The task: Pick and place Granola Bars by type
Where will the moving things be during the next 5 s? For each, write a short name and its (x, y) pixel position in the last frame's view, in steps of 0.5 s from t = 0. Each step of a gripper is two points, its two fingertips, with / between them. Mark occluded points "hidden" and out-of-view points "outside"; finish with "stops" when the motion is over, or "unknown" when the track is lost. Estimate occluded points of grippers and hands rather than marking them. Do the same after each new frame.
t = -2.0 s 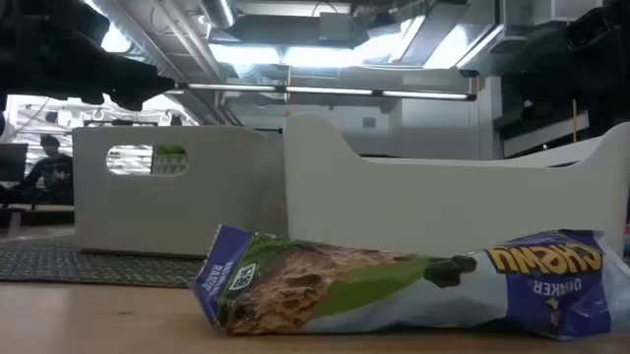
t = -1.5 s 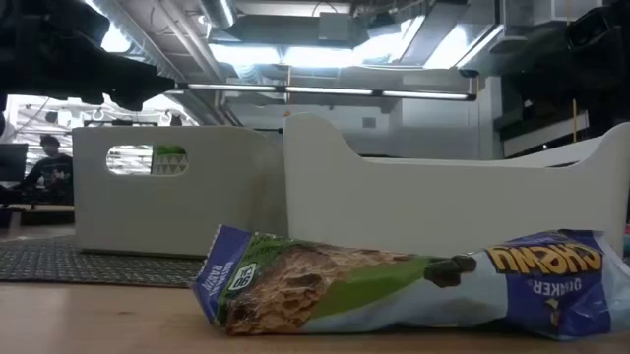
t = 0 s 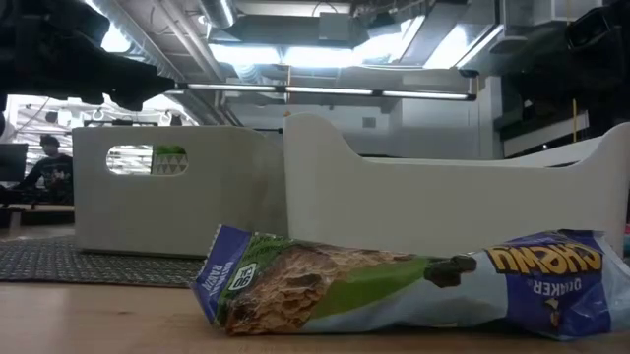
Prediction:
robot's left gripper: (173, 83)/(156, 73) (173, 83)/(156, 73) (173, 83)/(156, 73) (173, 83)/(156, 73) (173, 83)/(156, 73) (173, 83)/(156, 73) (175, 75)/(160, 64) (180, 83)/(171, 74) (178, 111)/(178, 107) stops
robot's right gripper: (532, 63)/(507, 79) (531, 63)/(507, 79) (531, 63)/(507, 79) (531, 63)/(507, 80) (531, 63)/(507, 79) (531, 64)/(507, 79) (531, 58)/(507, 72) (522, 37)/(501, 53) (518, 54)/(491, 82) (558, 68)/(538, 99) outside/(603, 186)

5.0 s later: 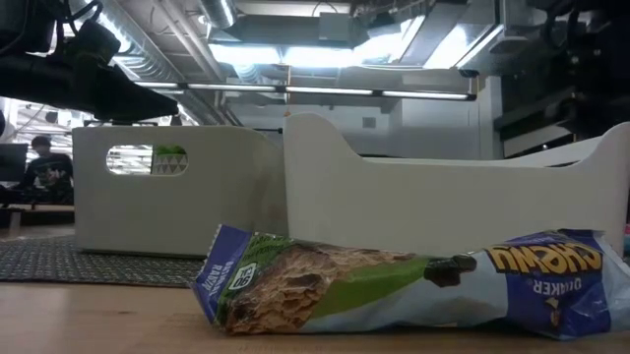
teal granola bar: hidden hidden hidden hidden hidden (559, 163) (527, 62) (511, 20) (476, 23) (408, 18) (388, 55)
robot's right gripper: outside/(603, 186) (592, 215)/(555, 206) (591, 255)/(559, 242) (583, 253)/(569, 248) (590, 251)/(586, 250) (550, 174)/(549, 175) (499, 51)/(498, 54) (488, 14)/(487, 16) (452, 29)/(452, 31) (390, 15)/(390, 17) (368, 54)/(368, 56)

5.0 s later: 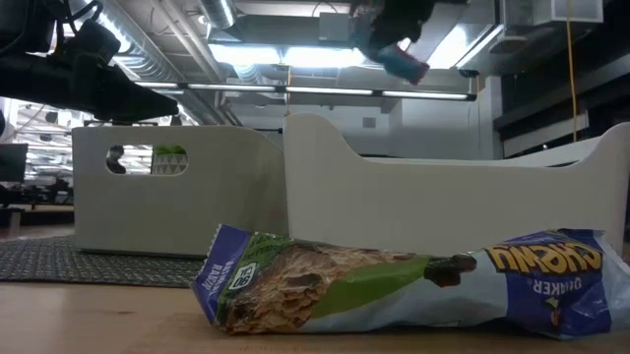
teal granola bar: (388, 55) (392, 141) hidden hidden hidden hidden hidden hidden hidden hidden hidden
robot's right gripper: (368, 54)/(368, 56) (370, 144)/(370, 144) (371, 171)/(372, 171) (371, 188)/(371, 188) (369, 189)/(369, 190) (370, 185)/(371, 187) (364, 106)/(366, 113) (369, 77)/(372, 82) (375, 97)/(380, 100) (368, 108)/(373, 111) (369, 172)/(374, 171)

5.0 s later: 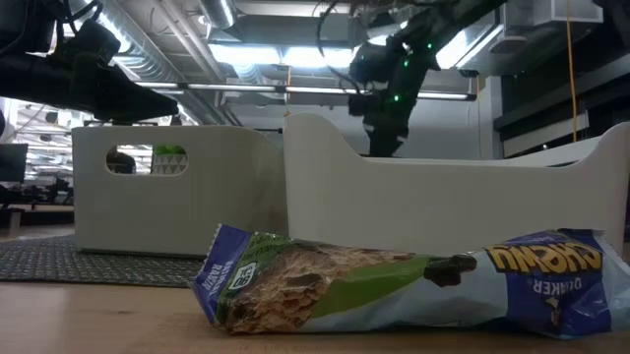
robot's right gripper: (369, 172)/(374, 171) (373, 205)/(376, 205) (366, 204)/(370, 204) (362, 203)/(371, 203) (366, 217)/(375, 215) (368, 229)/(376, 227) (368, 229)/(373, 228) (372, 230)/(374, 229) (386, 205)/(387, 206) (390, 112)/(391, 114) (407, 45)/(407, 48)

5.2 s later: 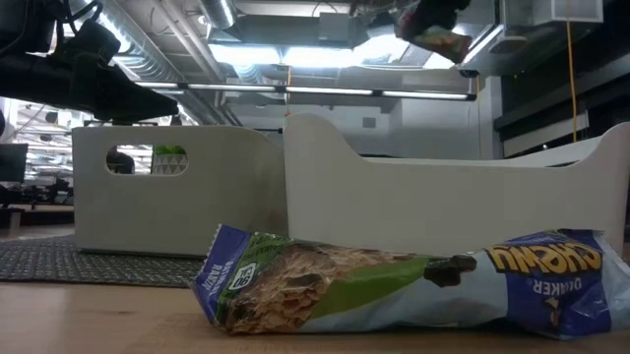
red granola bar: (432, 34) (417, 48) (401, 61) (379, 87) (377, 134) (389, 164) hidden hidden hidden hidden hidden
robot's left gripper: (179, 110)/(176, 106) (179, 110)/(176, 107) (179, 110)/(176, 107) (179, 110)/(176, 106) (179, 110)/(176, 106) (179, 110)/(176, 106) (179, 110)/(176, 106) (179, 110)/(176, 106) (179, 110)/(176, 106) (179, 110)/(177, 106) (181, 91)/(176, 80)
robot's right gripper: (403, 38)/(403, 41) (364, 53)/(363, 55) (368, 56)/(367, 58) (352, 70)/(352, 71) (349, 141)/(349, 142) (367, 157)/(367, 158) (368, 182)/(368, 182) (369, 167)/(371, 170) (373, 152)/(374, 155) (379, 78)/(382, 81) (408, 27)/(408, 36)

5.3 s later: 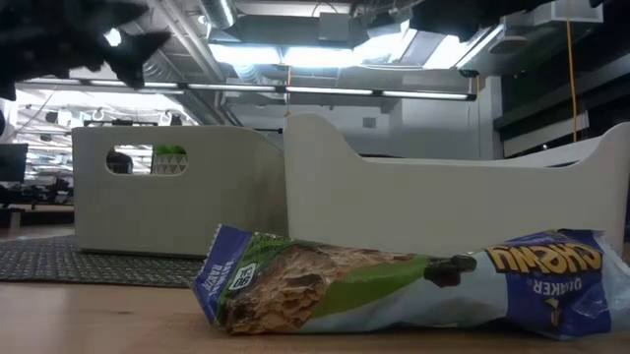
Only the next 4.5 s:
robot's left gripper: (167, 30)/(146, 6) (180, 9)/outside (158, 47)/(115, 7) outside outside outside outside outside outside outside
robot's right gripper: (413, 13)/(409, 25) (412, 16)/(408, 30) (407, 34)/(403, 47) (407, 36)/(402, 47) (406, 33)/(400, 42) (405, 32)/(400, 41) (407, 36)/(402, 47) (407, 37)/(402, 49) (410, 46)/(405, 57) (420, 77)/(416, 83)

